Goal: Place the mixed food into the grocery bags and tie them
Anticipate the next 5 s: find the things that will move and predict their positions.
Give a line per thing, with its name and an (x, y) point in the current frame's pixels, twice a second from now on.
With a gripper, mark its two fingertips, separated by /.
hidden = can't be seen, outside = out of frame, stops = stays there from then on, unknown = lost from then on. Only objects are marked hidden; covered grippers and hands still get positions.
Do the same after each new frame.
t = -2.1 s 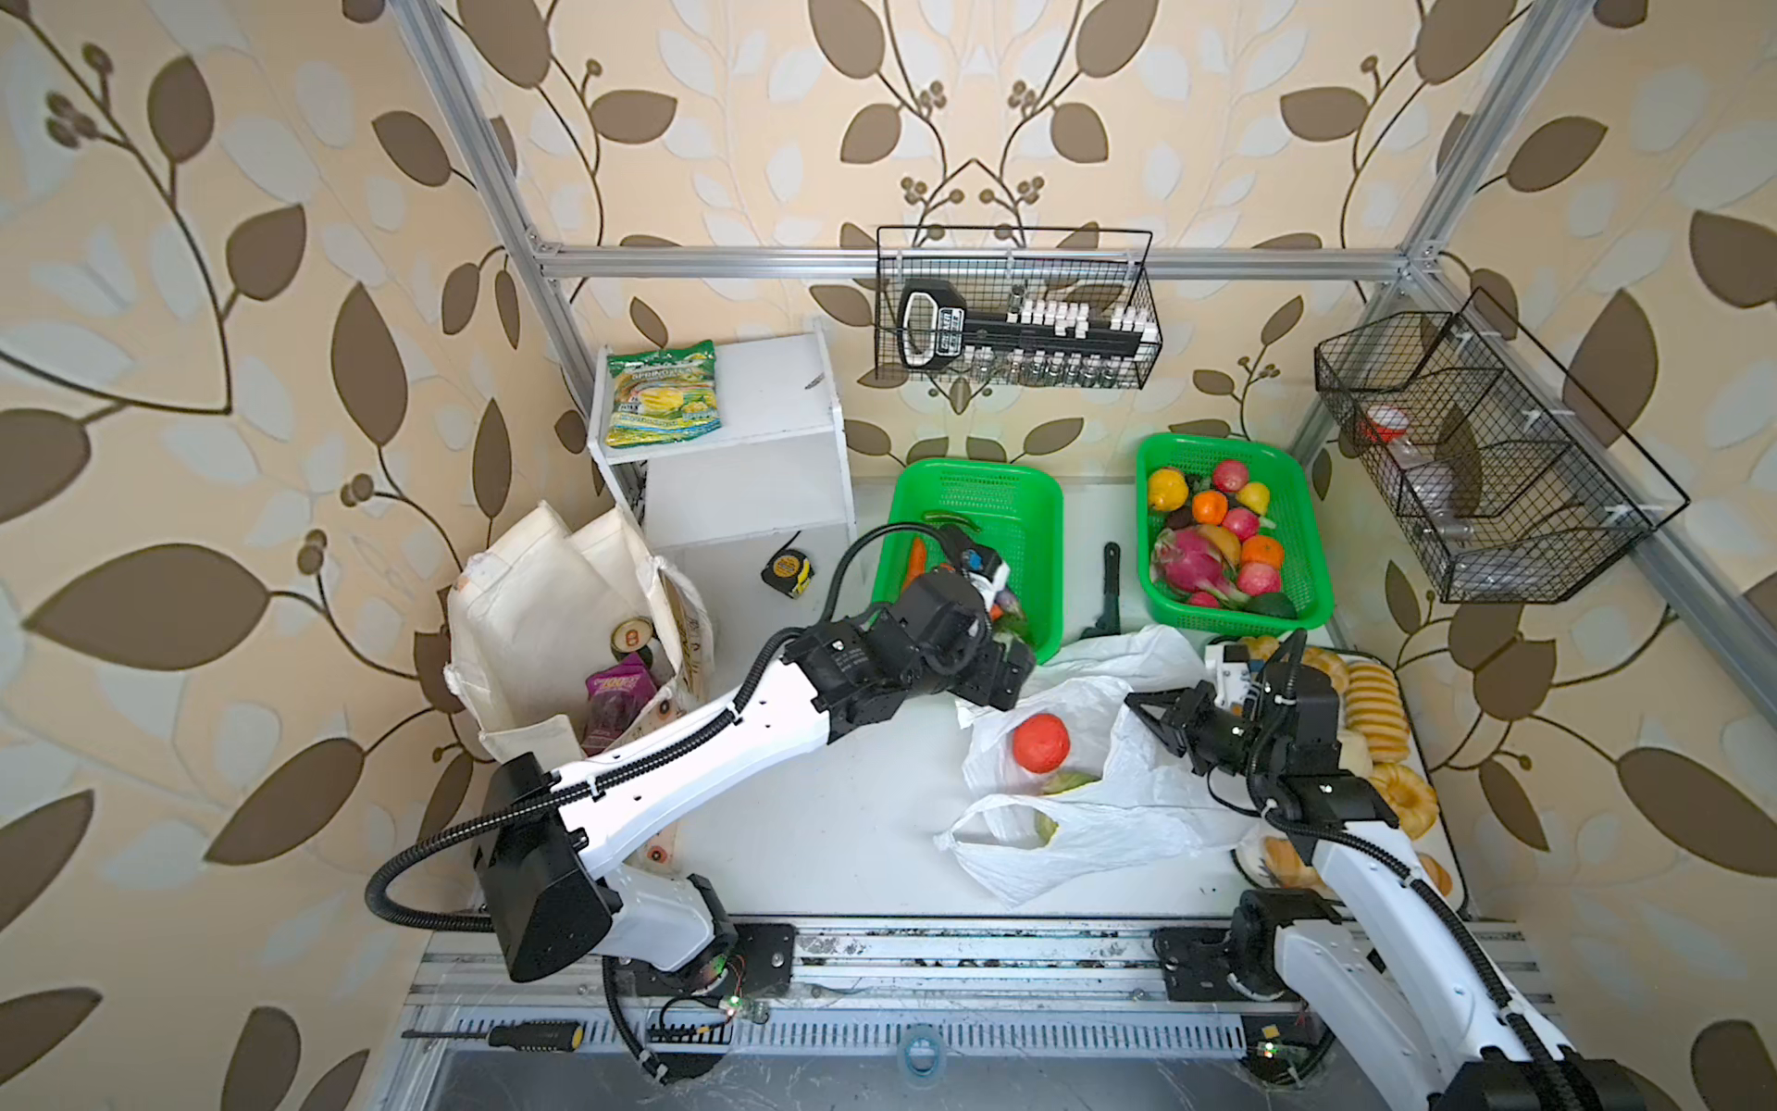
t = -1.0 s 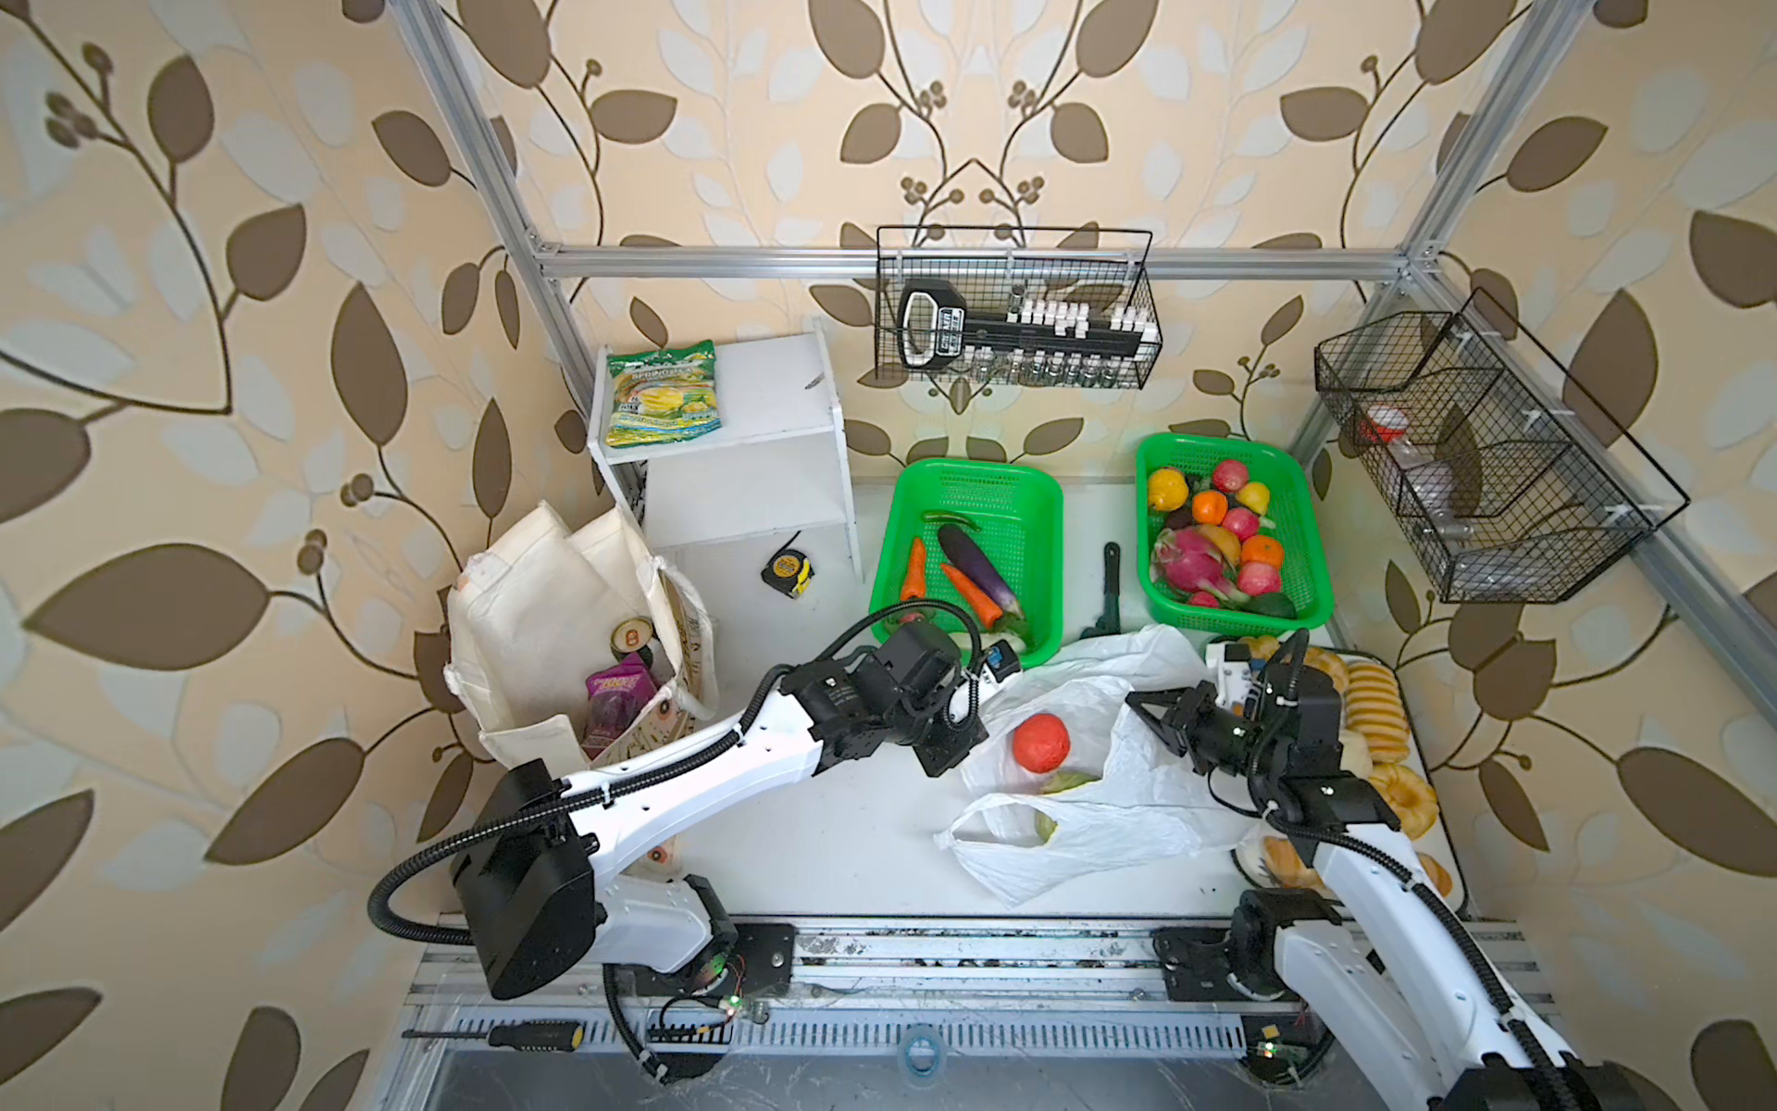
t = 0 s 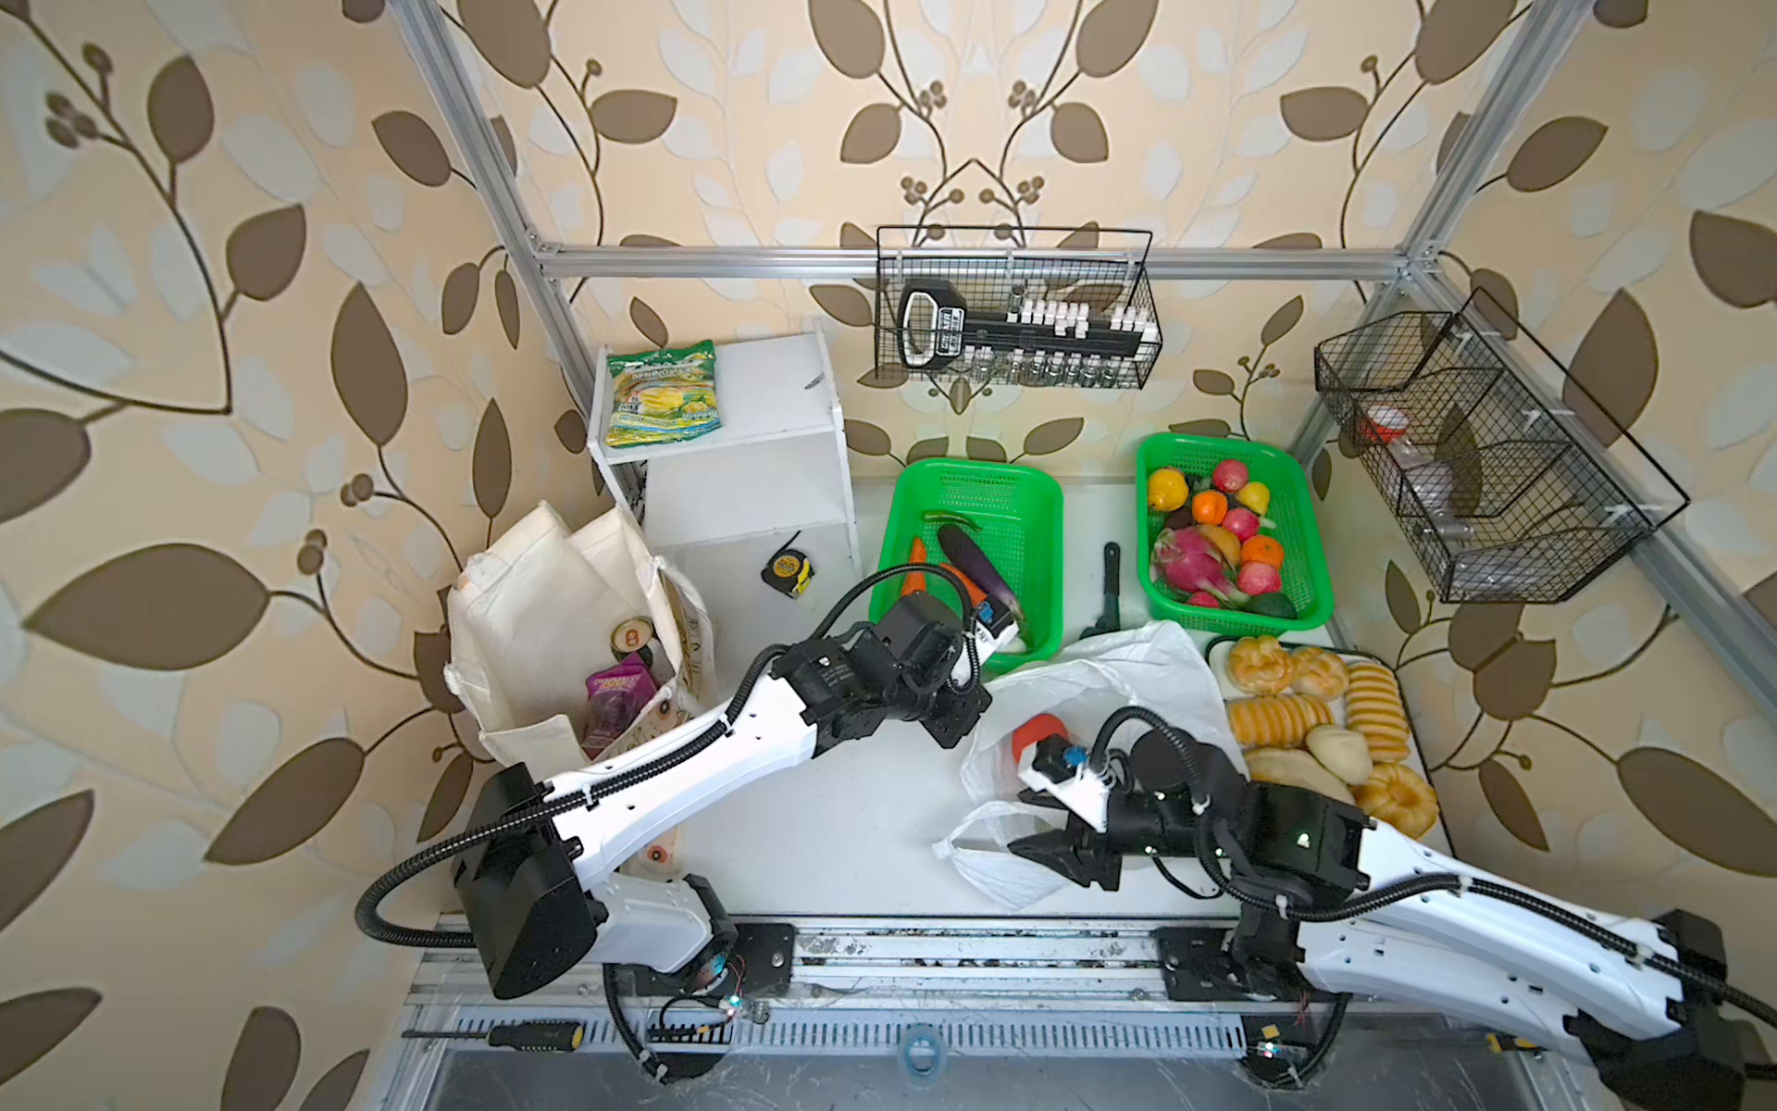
white plastic bag: (1094, 761) (1094, 761) (1075, 756) (1027, 744) (984, 750) (962, 748) stops
red round fruit: (1038, 742) (1038, 742) (1031, 740) (1011, 736) (920, 774) (898, 765) stops
robot's left gripper: (984, 698)/(985, 698) (984, 697)/(984, 698) (980, 694)/(981, 695) (889, 618)/(890, 618) (809, 606)/(810, 606) (825, 615)/(891, 633) (897, 562)/(962, 587) (960, 568)/(1032, 608) (803, 545)/(878, 583) (1031, 582)/(1084, 630) (1061, 608)/(1075, 620)
robot's right gripper: (1011, 844)/(1022, 799) (1001, 837)/(1012, 790) (1003, 790)/(1003, 788) (1096, 696)/(1097, 695) (1128, 602)/(1129, 602) (1090, 619)/(1091, 619) stops

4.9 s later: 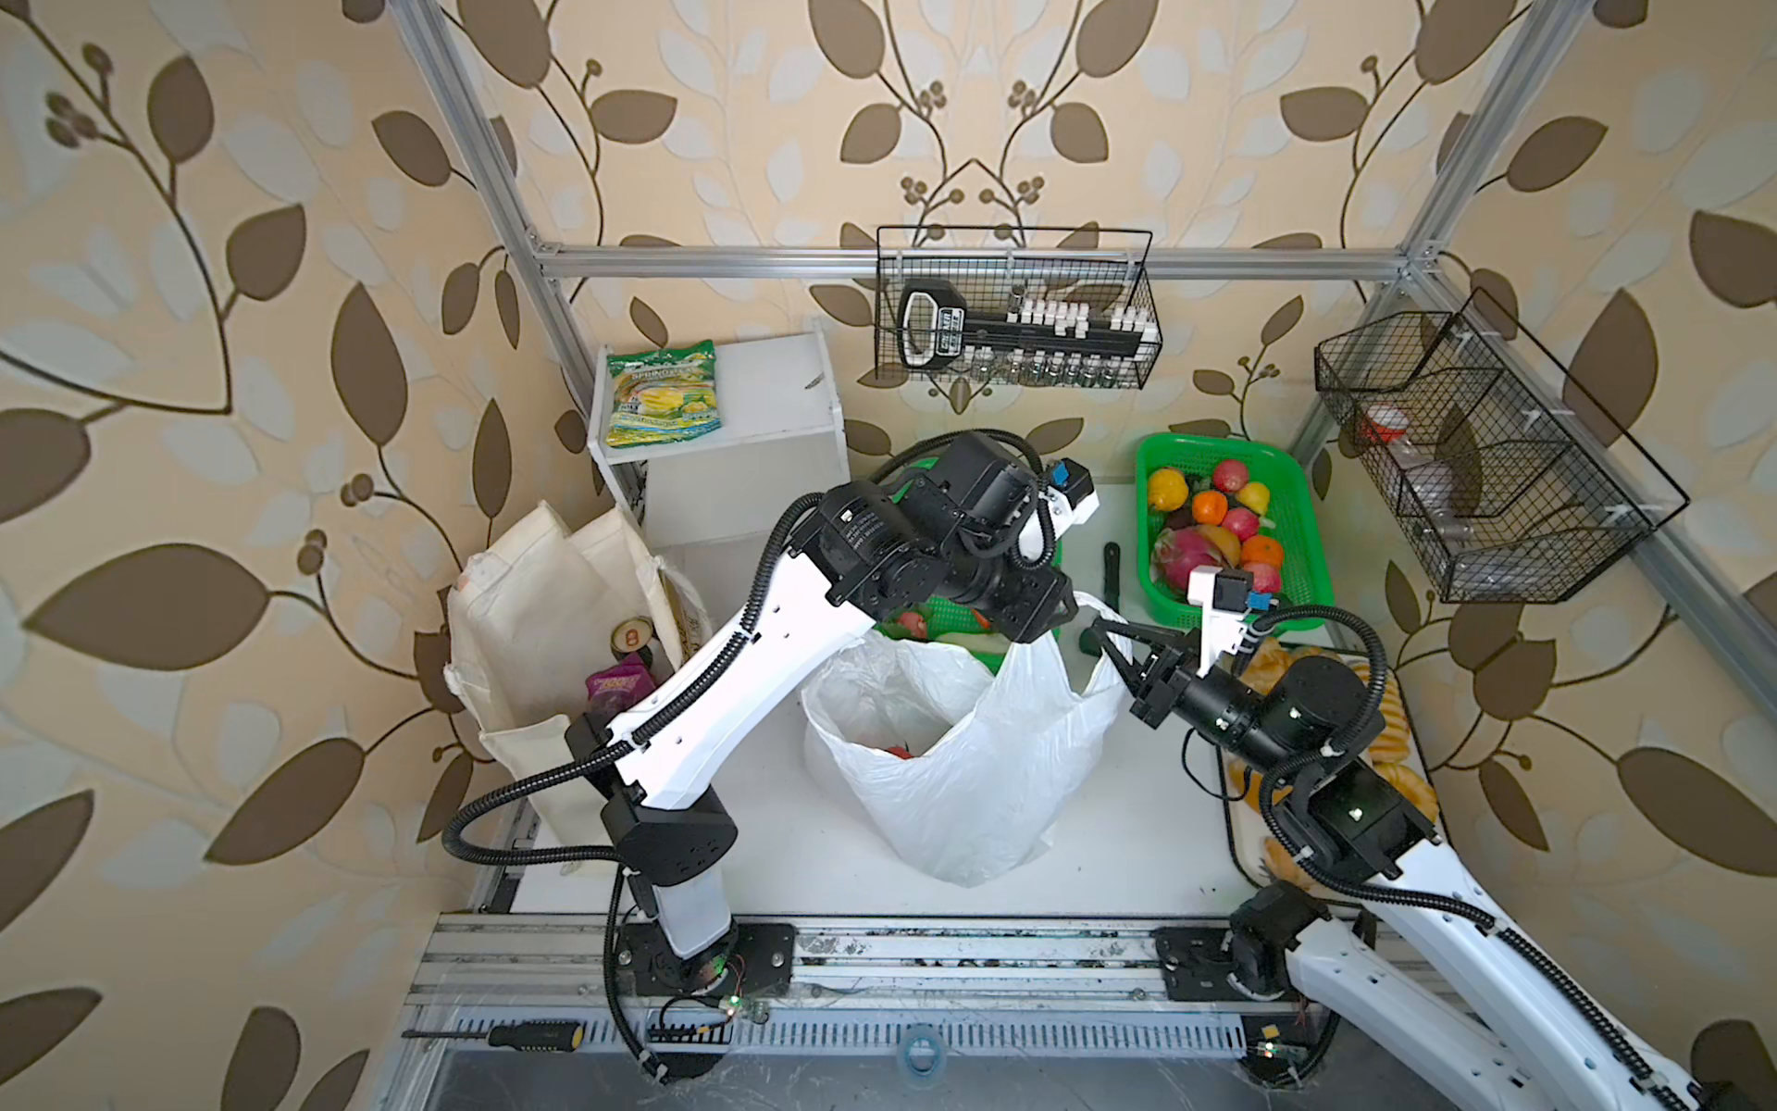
white plastic bag: (966, 742) (963, 736) (956, 724) (947, 719) (938, 716) stops
robot's left gripper: (1048, 596)/(1075, 618) (1081, 611)/(1081, 611) (1075, 581)/(1075, 582) (1066, 570)/(1066, 570) (1069, 573)/(1070, 573) (1068, 575)/(1069, 575) (1078, 565)/(1086, 569) (1060, 565)/(1104, 587) (1077, 580)/(1078, 581) stops
robot's right gripper: (1096, 623)/(1096, 623) (1083, 633)/(1098, 621) (1031, 660)/(1047, 633) (1042, 655)/(1063, 613) (1004, 654)/(1029, 614) (1019, 641)/(1020, 637) (1020, 649)/(1021, 646) (1022, 648)/(1023, 644) (1021, 652)/(1025, 642) (1016, 662)/(1022, 633) (1014, 663)/(1014, 651)

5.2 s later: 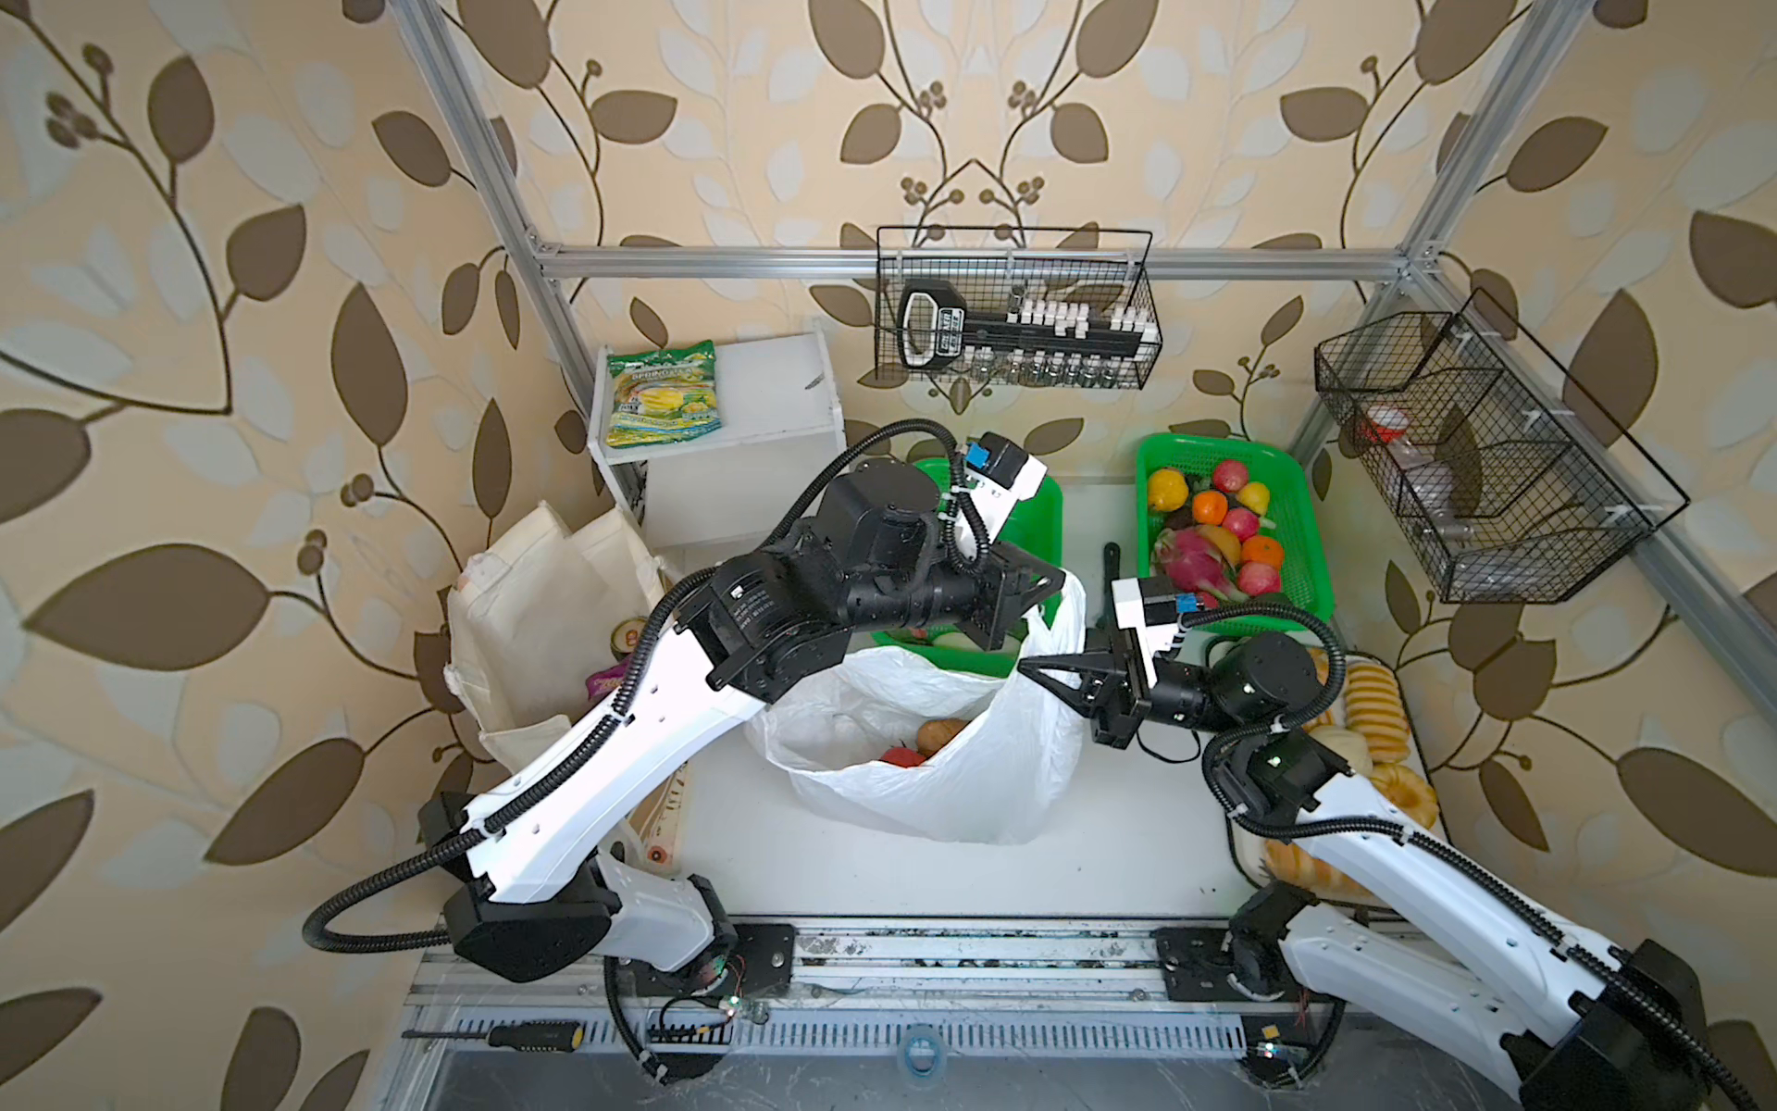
white plastic bag: (933, 728) (955, 724) (972, 722) (972, 722) (975, 724) (977, 733) stops
robot's left gripper: (1059, 578)/(1060, 579) (1027, 559)/(1080, 588) (859, 556)/(933, 590) (901, 589)/(961, 619) (960, 595)/(960, 596) (1084, 648)/(1085, 649) (1091, 643)/(1092, 644) (1097, 643)/(1098, 644) (1101, 641)/(1102, 642) (1109, 644)/(1109, 645) (1105, 633)/(1119, 652)
robot's right gripper: (1021, 662)/(1021, 661) (1029, 637)/(1029, 637) (1044, 620)/(1045, 620) (1044, 620)/(1044, 619) (1045, 623)/(1046, 623) (1031, 633)/(1031, 633) (1022, 653)/(1022, 647) (1030, 684)/(1029, 647) (1036, 697)/(1030, 648) (1028, 672)/(1025, 650) (1027, 667)/(1026, 665)

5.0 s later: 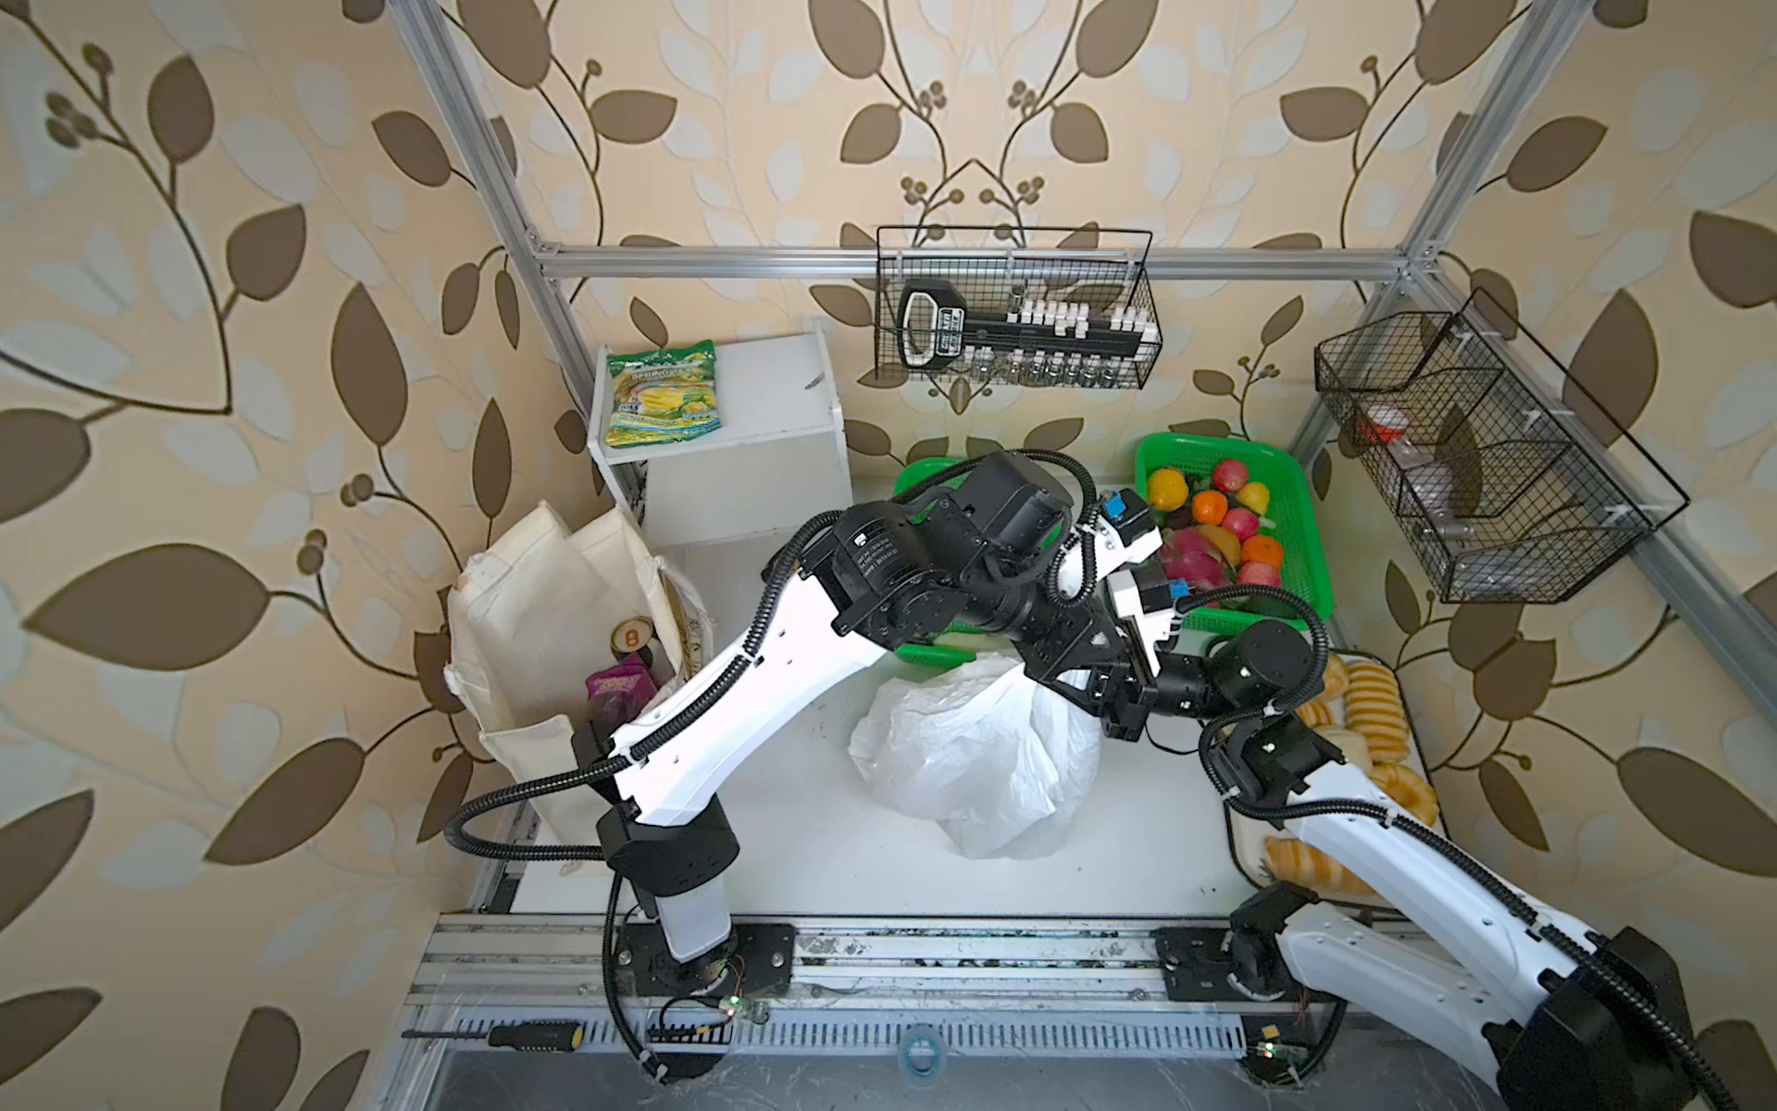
robot's left gripper: (1105, 633)/(1119, 652) (1004, 559)/(1060, 599) (1050, 595)/(1078, 609) (1011, 606)/(1012, 606) (1008, 626)/(1009, 626) (1025, 678)/(1031, 681) (1033, 686)/(1050, 692) stops
robot's right gripper: (1027, 667)/(1026, 665) (1027, 666)/(1026, 664) (1026, 666)/(1026, 662) (1028, 649)/(1028, 644) (1023, 635)/(1023, 634) (1024, 628)/(1024, 627) (1023, 644)/(1024, 642) (1030, 666)/(1035, 654) (1034, 676)/(1038, 658) (1040, 671)/(1043, 652) (1017, 658)/(1021, 641)

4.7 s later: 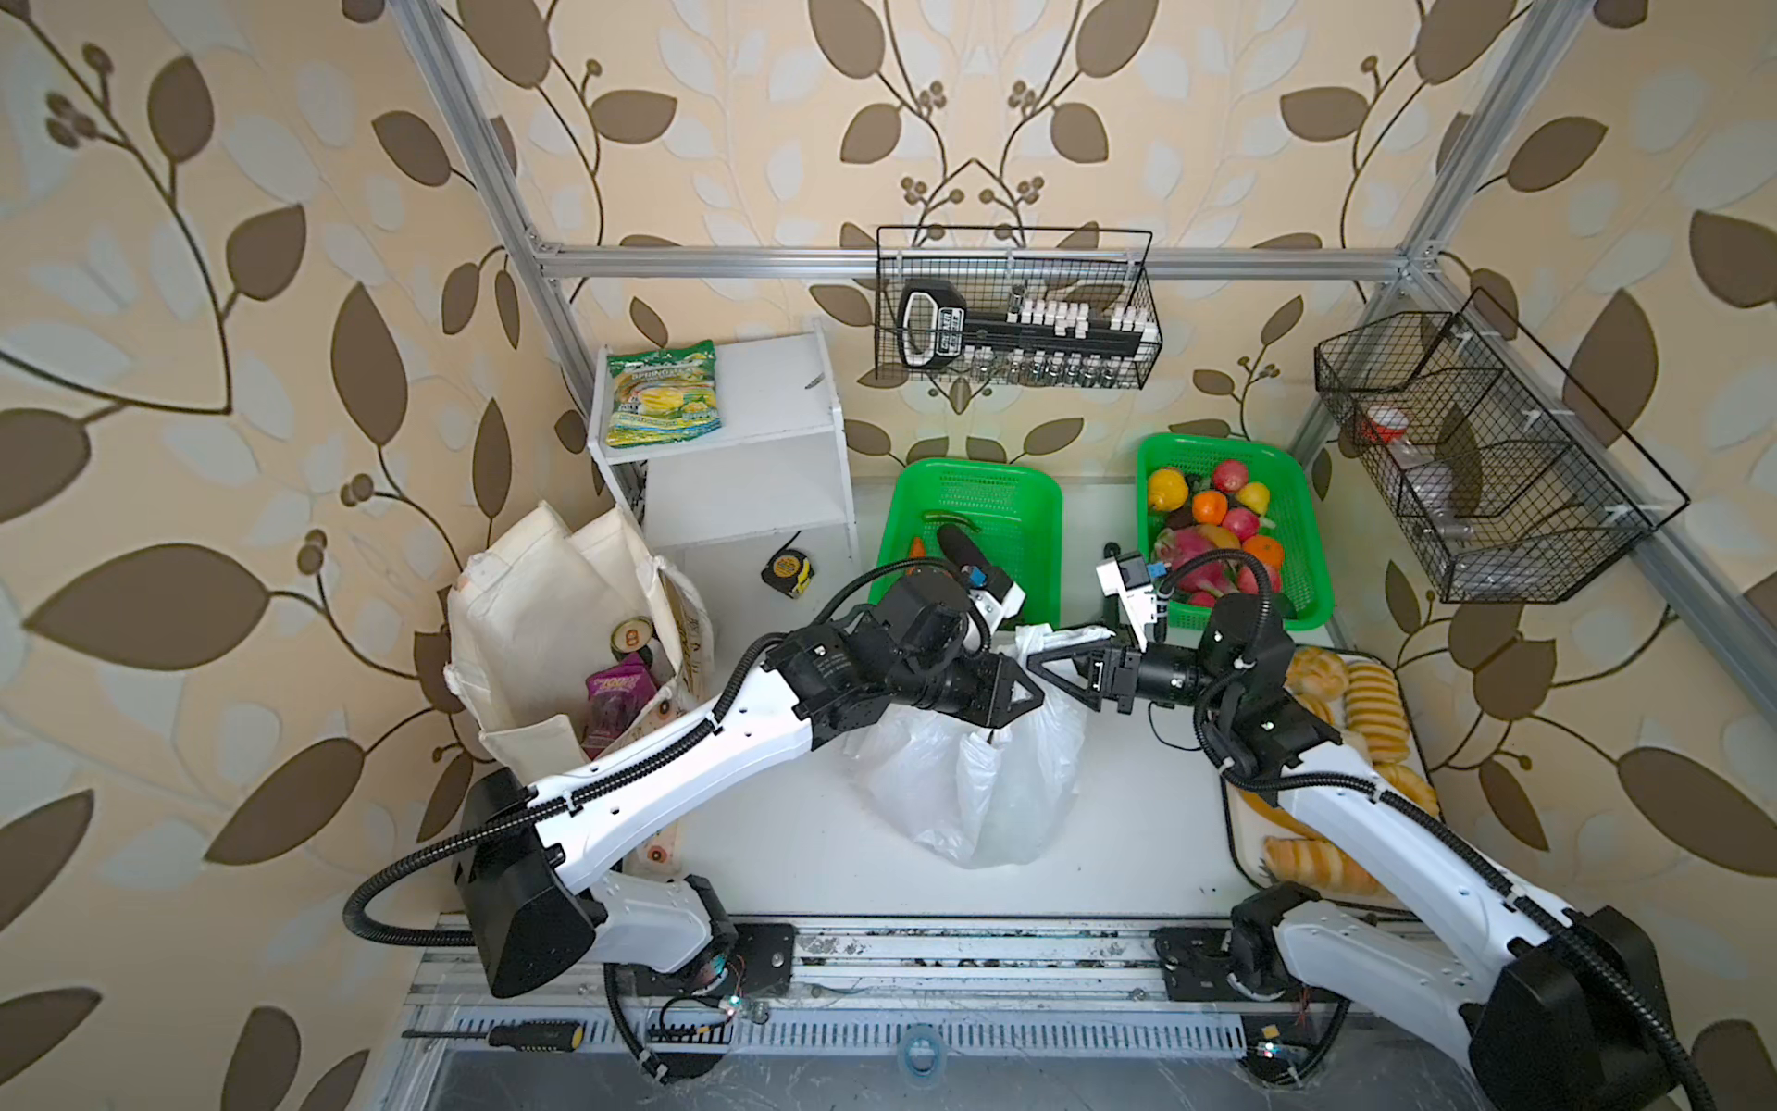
robot's left gripper: (1027, 695)/(1042, 700) (1026, 695)/(1042, 700) (1016, 694)/(1045, 704) (976, 649)/(1030, 682) (954, 669)/(1018, 715) (935, 673)/(979, 711) (923, 675)/(935, 683) (933, 653)/(994, 718) (972, 634)/(1014, 706) (982, 659)/(1009, 719) (991, 672)/(1006, 706)

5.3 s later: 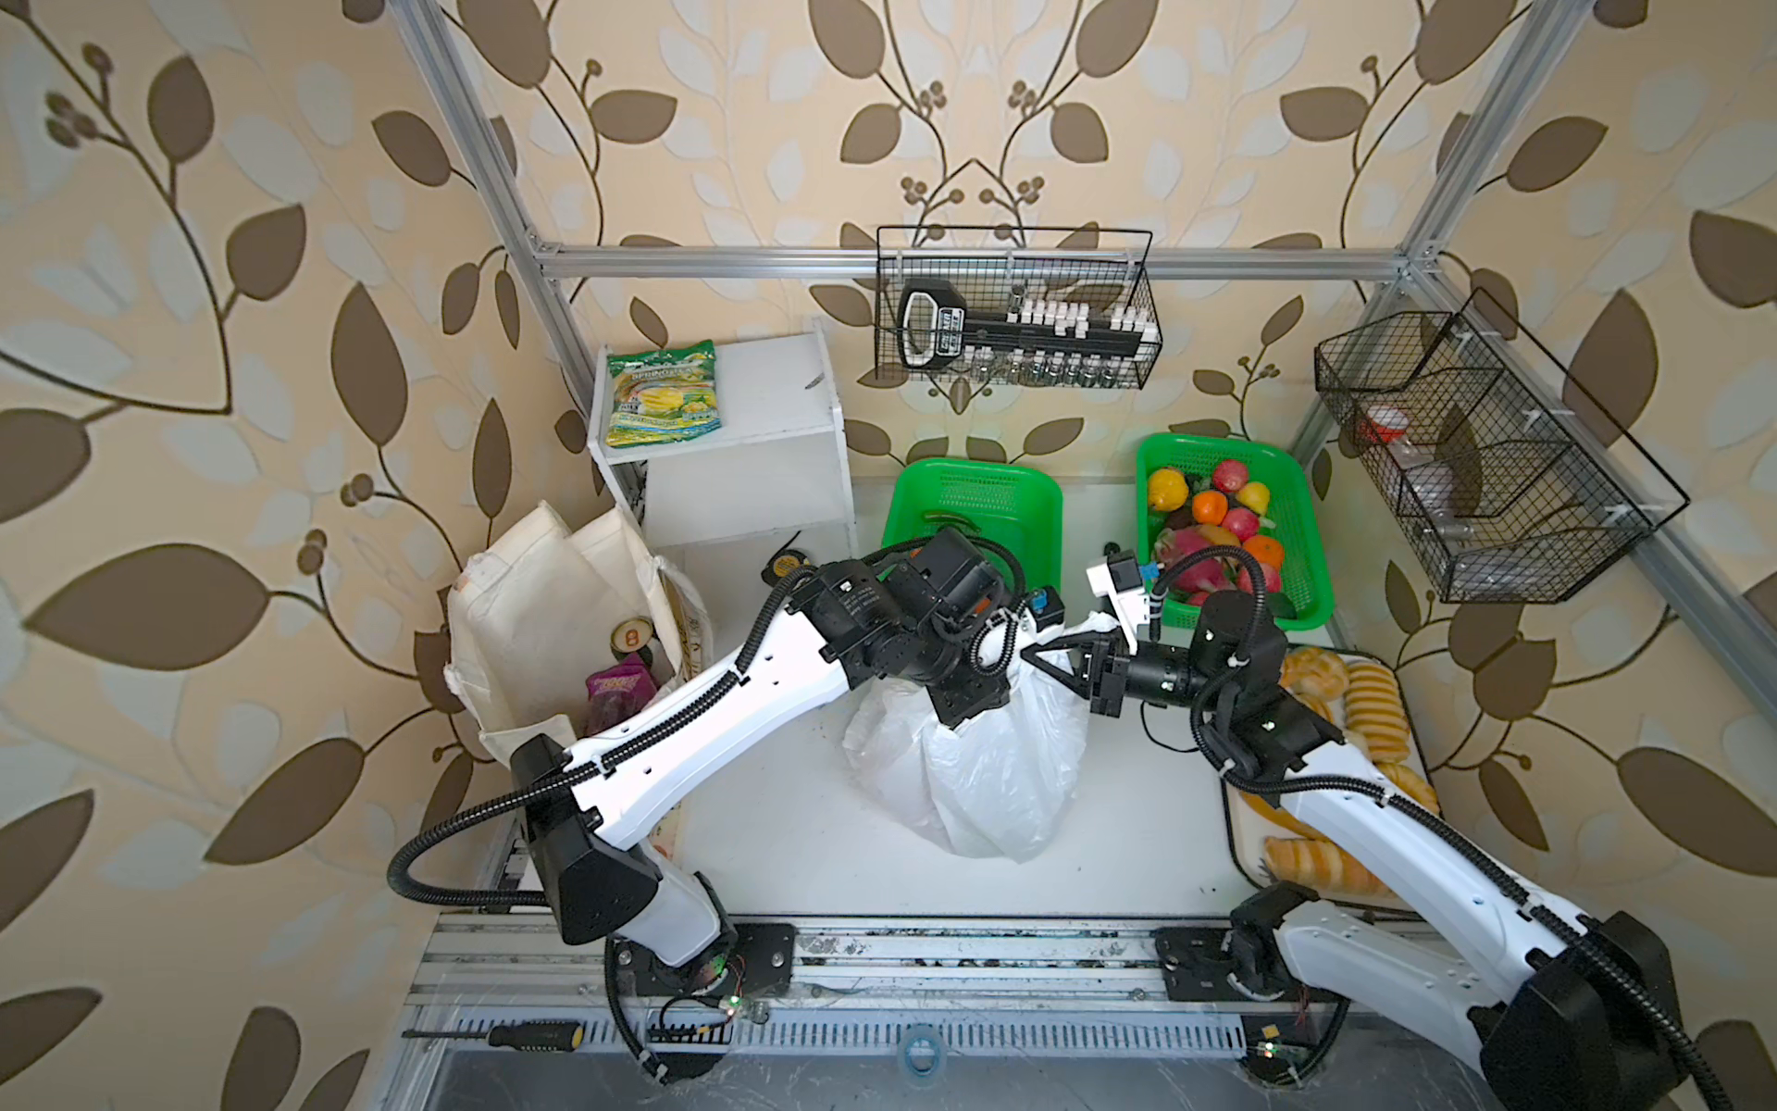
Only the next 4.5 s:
white plastic bag: (969, 742) (972, 742) (966, 739) (968, 739) (973, 747) (987, 760) (1016, 756) (1031, 759) stops
robot's left gripper: (991, 677)/(1004, 705) (995, 681)/(996, 683) (993, 678)/(996, 683) (996, 677)/(1000, 686) (991, 663)/(992, 666) (1004, 661)/(1005, 661) (1038, 660)/(1038, 661) (1042, 665)/(1042, 666) (1026, 660)/(1027, 661) (1029, 645)/(1029, 646)
robot's right gripper: (1023, 650)/(1024, 648) (1024, 654)/(1026, 648) (1004, 702)/(1017, 665) (1022, 665)/(1032, 653) (1021, 691)/(1023, 687) (1011, 739)/(1016, 714) (1062, 741)/(1076, 687) (1122, 730)/(1129, 691) (1070, 667)/(1074, 659) (1011, 729)/(1013, 719)

